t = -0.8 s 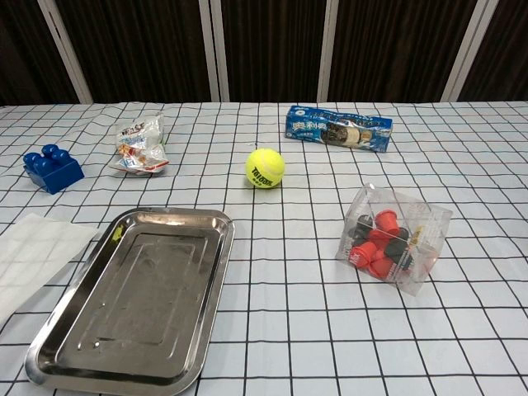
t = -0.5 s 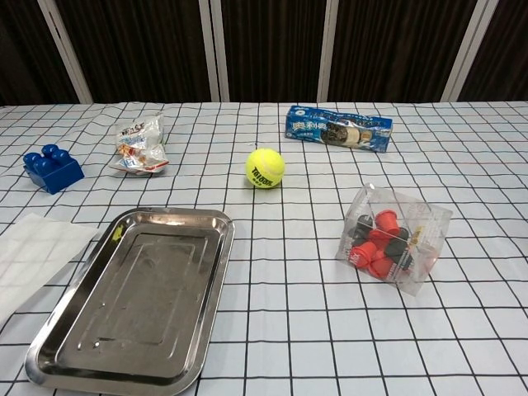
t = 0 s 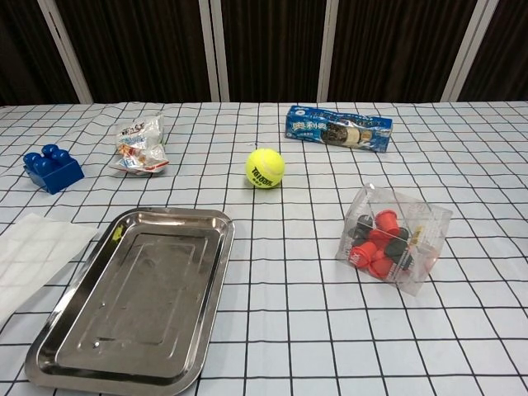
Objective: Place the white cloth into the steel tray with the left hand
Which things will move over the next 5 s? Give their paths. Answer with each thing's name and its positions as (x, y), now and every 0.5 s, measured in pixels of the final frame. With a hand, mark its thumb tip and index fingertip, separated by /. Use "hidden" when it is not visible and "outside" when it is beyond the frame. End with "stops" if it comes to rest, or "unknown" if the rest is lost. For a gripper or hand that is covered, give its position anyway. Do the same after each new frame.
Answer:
white cloth: (20, 264) (20, 264) (20, 264) (21, 263) (26, 262) (31, 256) (48, 193) (121, 191) (157, 249) (152, 289) (153, 297)
left robot hand: outside outside outside outside outside outside (34, 102)/(38, 100) (80, 150)/(85, 148) (94, 253)/(99, 251) (79, 323)/(84, 321) (78, 332)/(82, 331)

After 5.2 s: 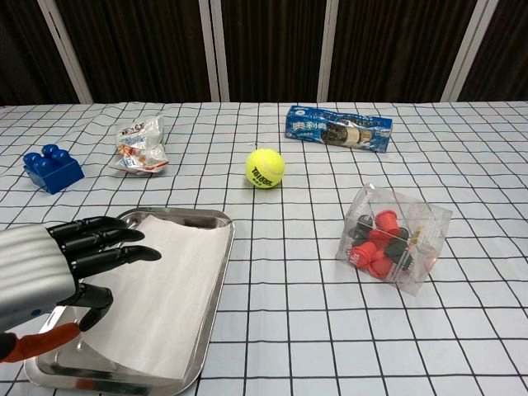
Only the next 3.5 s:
white cloth: (153, 295) (152, 298) (152, 298) (152, 298) (152, 298) (152, 298) (149, 300) (143, 300)
left robot hand: (78, 329)/(82, 328) (54, 344)/(126, 295) (20, 336)/(106, 271) (34, 316)/(115, 264) (82, 298)/(151, 264) (109, 295)/(171, 268) (112, 300)/(171, 276) (104, 303)/(163, 279)

